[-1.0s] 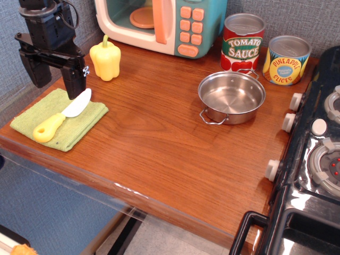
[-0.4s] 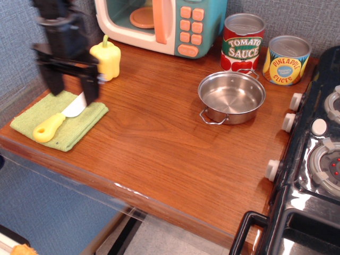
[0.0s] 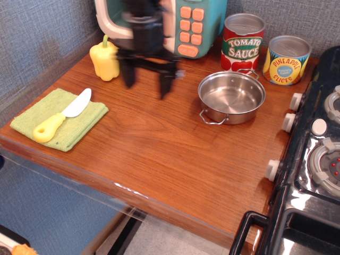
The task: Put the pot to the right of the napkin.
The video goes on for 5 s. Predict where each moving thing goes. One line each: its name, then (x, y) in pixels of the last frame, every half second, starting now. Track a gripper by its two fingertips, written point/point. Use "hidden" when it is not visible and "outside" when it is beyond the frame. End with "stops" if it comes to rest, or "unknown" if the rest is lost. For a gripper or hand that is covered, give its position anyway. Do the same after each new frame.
small steel pot: (232, 98) (232, 98) (232, 98) (230, 103) (243, 75) (192, 92) (127, 126) (116, 141) (117, 147) (124, 145) (125, 145)
black robot gripper: (129, 87)/(164, 97) (172, 89)/(207, 99) (184, 104)/(211, 109) (192, 103)/(203, 105) (203, 70)/(210, 73) (153, 88)/(159, 91) (91, 120)/(98, 124) (79, 139)/(86, 143) (81, 143)/(89, 147) (76, 122)/(95, 129) (58, 93)/(92, 105)

